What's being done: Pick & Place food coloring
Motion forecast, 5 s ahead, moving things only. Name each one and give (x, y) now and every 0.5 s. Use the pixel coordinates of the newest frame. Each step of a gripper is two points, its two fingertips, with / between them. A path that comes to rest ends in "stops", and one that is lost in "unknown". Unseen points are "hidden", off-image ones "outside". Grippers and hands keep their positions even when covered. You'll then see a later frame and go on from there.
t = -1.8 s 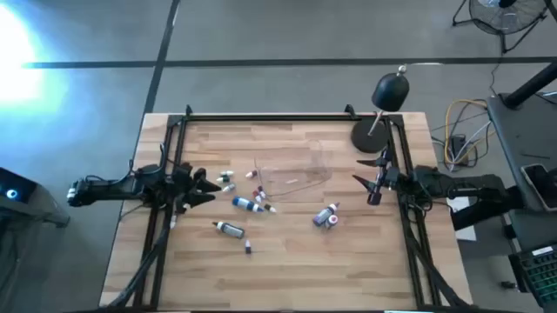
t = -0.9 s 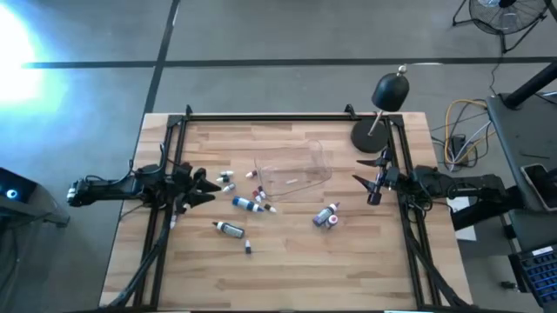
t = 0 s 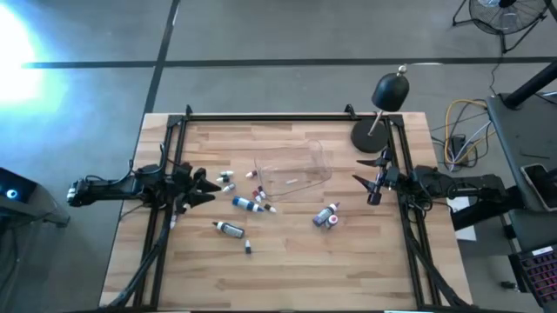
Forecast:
robot's right gripper: (352, 175)/(356, 163) (353, 174)/(355, 164) (348, 173)/(350, 170) (346, 182)/(344, 183) (342, 196)/(341, 196) (342, 204)/(347, 198) (339, 223)/(345, 213) (331, 226)/(342, 214) (327, 225)/(338, 213) (332, 225)/(340, 216) (329, 226)/(335, 219)

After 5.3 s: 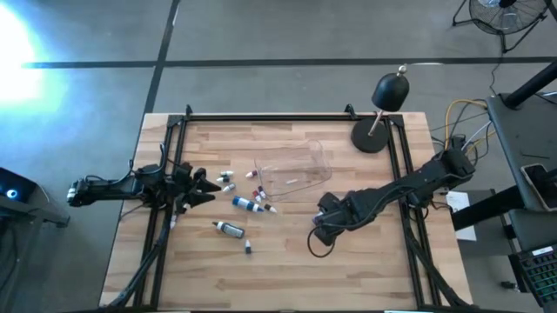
pink food coloring bottle: hidden hidden hidden hidden hidden hidden (317, 212) (312, 165) hidden (303, 181) (305, 181)
robot's right gripper: (328, 223)/(335, 216) (329, 223)/(334, 214) (329, 223)/(333, 214) (332, 224)/(333, 214) (333, 227)/(333, 217) (333, 225)/(333, 217) (322, 210)/(323, 204) (319, 165)/(321, 160) (319, 179)/(321, 174) (326, 182)/(329, 174) (310, 181)/(313, 173)

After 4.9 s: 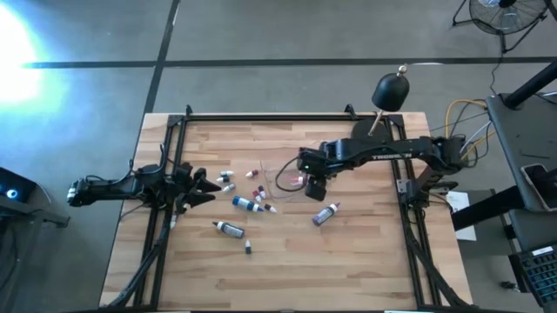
pink food coloring bottle: (303, 181) (312, 181) (315, 180) (314, 175) (312, 167) (317, 150) (323, 163) (319, 169) (310, 164) (306, 164) (305, 165)
robot's right gripper: (313, 180)/(316, 172) (300, 183)/(303, 173) (304, 184)/(305, 175) (304, 180)/(305, 175) (292, 163)/(294, 159) (314, 149)/(318, 145) (319, 162)/(323, 159) (314, 168)/(319, 165) (314, 171)/(317, 168) (312, 170)/(316, 166) (312, 173)/(314, 171)

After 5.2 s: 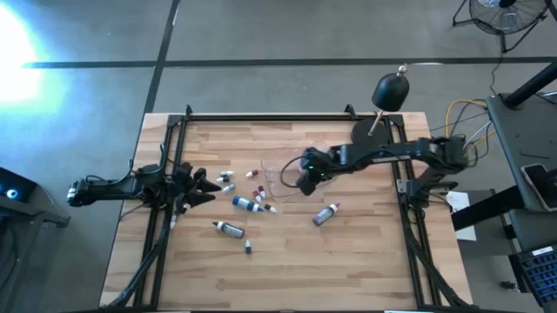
purple food coloring bottle: (326, 215) (326, 215) (326, 215) (326, 215) (326, 215) (326, 215) (326, 215) (326, 212) (330, 206) stops
robot's right gripper: (309, 176)/(311, 175) (308, 172)/(309, 171) (302, 166)/(303, 165) (308, 166)/(309, 165) (346, 205)/(345, 200) (340, 211)/(336, 199) (336, 213)/(331, 202) (337, 210)/(335, 206) (349, 208)/(349, 205) (362, 209)/(362, 208) (348, 213)/(347, 199)

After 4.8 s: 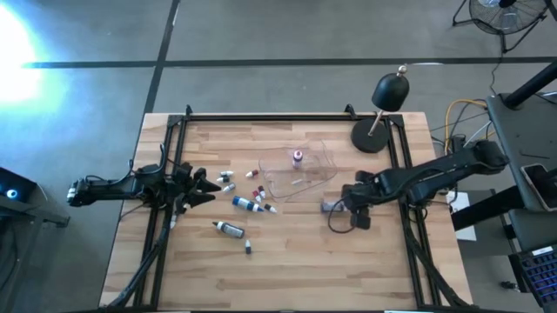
purple food coloring bottle: (334, 207) (334, 207) (334, 207) (347, 214) (370, 222) (394, 231) (394, 243) (391, 248) (387, 249) (386, 250) hidden
robot's right gripper: (352, 209)/(353, 200) (348, 216)/(346, 201) (344, 209)/(344, 200) (351, 218)/(352, 213) (390, 225)/(393, 221) (399, 240)/(403, 236) (400, 252)/(405, 247) (396, 255)/(401, 249) (393, 251)/(399, 242) (378, 248)/(382, 237) (393, 250)/(396, 238)

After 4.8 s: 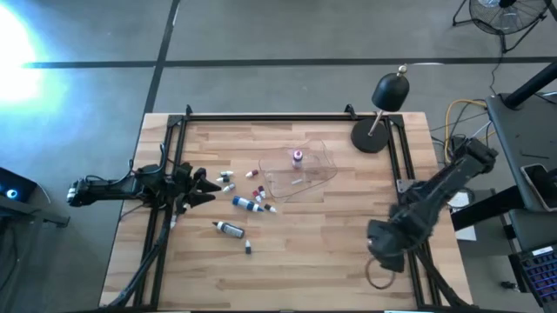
purple food coloring bottle: hidden (386, 250) (386, 250) (386, 250) (386, 250) (374, 235) (344, 198) hidden hidden hidden (319, 177)
robot's right gripper: (390, 250)/(392, 238) (396, 252)/(399, 239) (397, 250)/(399, 232) (389, 256)/(391, 239) (390, 251)/(391, 241) (384, 244)/(385, 238) (347, 190)/(350, 184) (325, 170)/(328, 165) (318, 177)/(320, 172) (322, 178)/(325, 172) (325, 176)/(331, 167)

